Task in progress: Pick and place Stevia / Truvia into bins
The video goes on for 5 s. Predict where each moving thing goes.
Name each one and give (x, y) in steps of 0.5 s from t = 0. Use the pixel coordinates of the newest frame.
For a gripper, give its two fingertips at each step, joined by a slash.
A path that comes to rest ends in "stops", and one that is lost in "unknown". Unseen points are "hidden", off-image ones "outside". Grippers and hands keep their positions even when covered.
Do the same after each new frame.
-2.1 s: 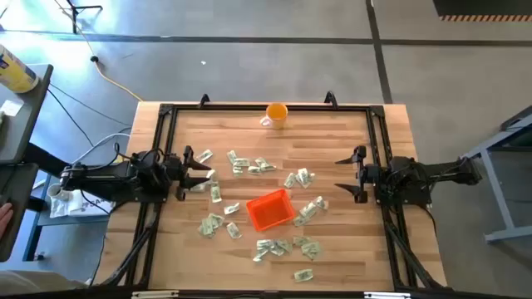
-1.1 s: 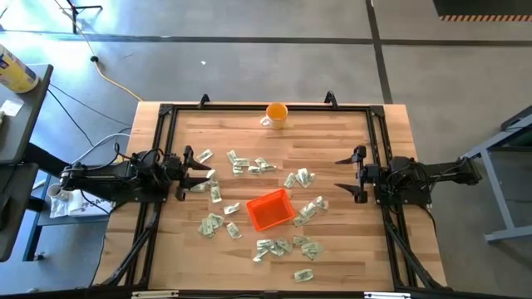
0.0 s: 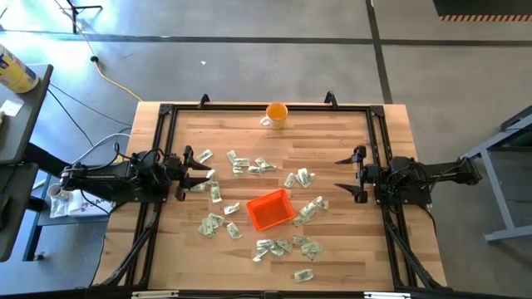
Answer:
robot's left gripper: (211, 170)/(209, 180) (211, 170)/(209, 180) (209, 164)/(209, 175) (200, 152)/(198, 162) (200, 154)/(194, 157) (200, 155)/(194, 157) (202, 153)/(196, 155) (207, 156)/(203, 159) (207, 151)/(205, 153) stops
robot's right gripper: (334, 183)/(334, 164) (334, 183)/(334, 164) (334, 183)/(334, 164) (334, 183)/(334, 164) (334, 183)/(334, 164) (333, 180)/(335, 160) (340, 149)/(341, 147) (349, 142)/(344, 142) (329, 154)/(331, 153) (325, 198)/(333, 190) (318, 205)/(325, 195)

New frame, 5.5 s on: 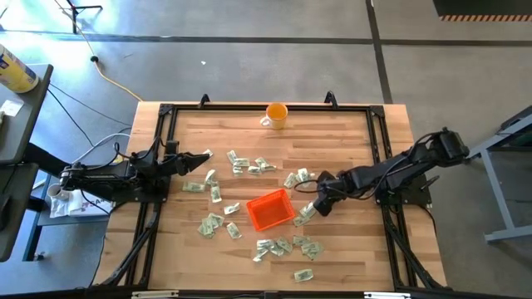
robot's left gripper: (209, 156)/(208, 157) (209, 155)/(208, 156) (209, 155)/(208, 157) (212, 166)/(211, 169) (212, 161)/(212, 165) (212, 146)/(211, 149) (205, 138)/(216, 145) (200, 148)/(211, 155) (199, 147)/(207, 157) (199, 158)/(205, 164) (224, 156)/(224, 157)
robot's right gripper: (323, 197)/(324, 195) (295, 179)/(295, 178) (273, 205)/(273, 204) (274, 211)/(276, 204) (287, 193)/(294, 179) (319, 197)/(326, 184) (320, 183)/(327, 171) (315, 178)/(322, 166) (314, 178)/(322, 166) (314, 175)/(323, 164) (315, 186)/(325, 176)

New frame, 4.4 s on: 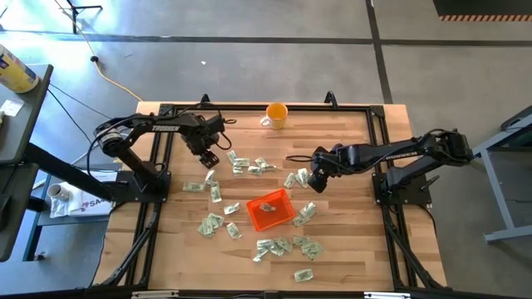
green-white sweetener packet 3: (308, 208) (308, 208) (308, 208) (308, 208) (308, 208) (308, 208) hidden hidden (301, 203) (284, 205) (270, 208)
robot's left gripper: (198, 157)/(205, 165) (215, 157)/(215, 157) (259, 171)/(259, 171) (265, 212)/(265, 213) (259, 207)/(261, 219) (244, 215)/(249, 226) (238, 224)/(243, 231) (237, 223)/(243, 229) (237, 222)/(242, 229) (235, 216)/(240, 223) (192, 190)/(199, 195)
robot's right gripper: (314, 175)/(323, 164) (313, 184)/(323, 174) (318, 195)/(329, 187) (323, 205)/(334, 197) (323, 211)/(329, 197) (317, 208)/(316, 194) (313, 212)/(309, 201) (307, 212)/(304, 205) (313, 205)/(313, 204) (284, 202)/(283, 201) (275, 200)/(274, 187)

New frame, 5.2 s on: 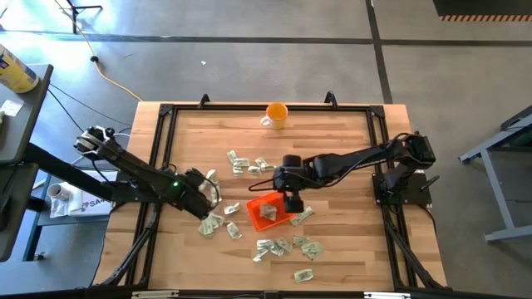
green-white sweetener packet 4: hidden hidden hidden (197, 189) (199, 189) (199, 191) (200, 199) hidden hidden hidden (206, 199)
green-white sweetener packet 5: hidden (191, 186) hidden hidden hidden hidden hidden hidden hidden hidden (202, 192)
robot's left gripper: (186, 189)/(193, 196) (191, 177)/(196, 186) (195, 179)/(198, 192) (199, 185)/(200, 189) (210, 183)/(211, 184) (203, 187)/(205, 191) (201, 192)/(206, 202) (203, 196)/(207, 207) (201, 206)/(202, 209) (218, 207)/(218, 207) (209, 195)/(215, 202)
robot's right gripper: (282, 198)/(282, 180) (290, 209)/(290, 189) (300, 207)/(301, 187) (305, 205)/(307, 186) (307, 201)/(309, 182) (315, 197)/(319, 178) (320, 195)/(322, 175) (322, 199)/(324, 180) (322, 199)/(325, 180) (322, 187)/(326, 168) (330, 175)/(338, 157)

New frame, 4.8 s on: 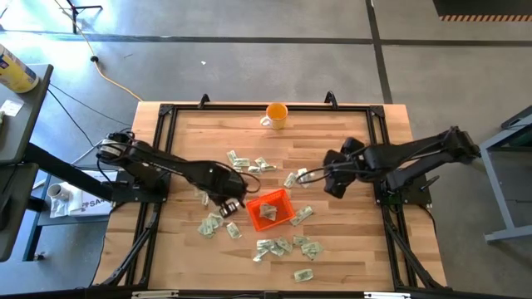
robot's left gripper: (222, 197)/(223, 199) (206, 194)/(218, 204) (220, 190)/(224, 198) (225, 188)/(226, 192) (244, 187)/(244, 188) (276, 211)/(276, 212) (254, 207)/(260, 218) (242, 205)/(248, 213) (230, 204)/(234, 209) (222, 203)/(225, 207) (219, 202)/(223, 207)
robot's right gripper: (328, 175)/(337, 157) (330, 175)/(337, 156) (330, 172)/(338, 154) (329, 172)/(339, 155) (330, 171)/(340, 154) (339, 177)/(346, 159) (328, 209)/(327, 190) (310, 188)/(315, 172) (300, 177)/(309, 165) (302, 177)/(309, 168) (304, 174)/(304, 173)

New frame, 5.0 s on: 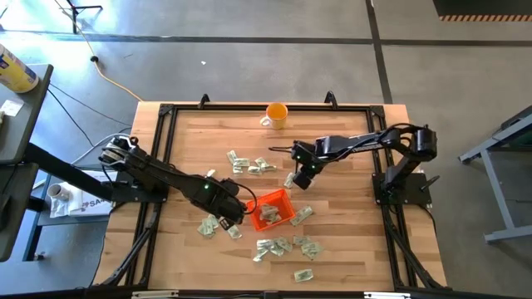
green-white sweetener packet 7: hidden hidden (293, 158) hidden hidden hidden (278, 204) stops
robot's left gripper: (219, 202)/(223, 207) (220, 201)/(223, 206) (222, 202)/(226, 207) (225, 200)/(229, 204) (222, 198)/(226, 203) (222, 197)/(226, 202) (224, 197)/(228, 202) (204, 192)/(209, 195) (197, 175)/(206, 179) (205, 164)/(217, 170) (207, 175)/(213, 179)
robot's right gripper: (304, 174)/(304, 173) (302, 165)/(307, 160) (297, 161)/(305, 148) (290, 164)/(297, 151) (293, 160)/(295, 157) (286, 172)/(286, 172) (278, 203)/(279, 199) (288, 198)/(291, 184) (308, 189)/(313, 175) (307, 183)/(314, 170) (306, 181)/(314, 168)

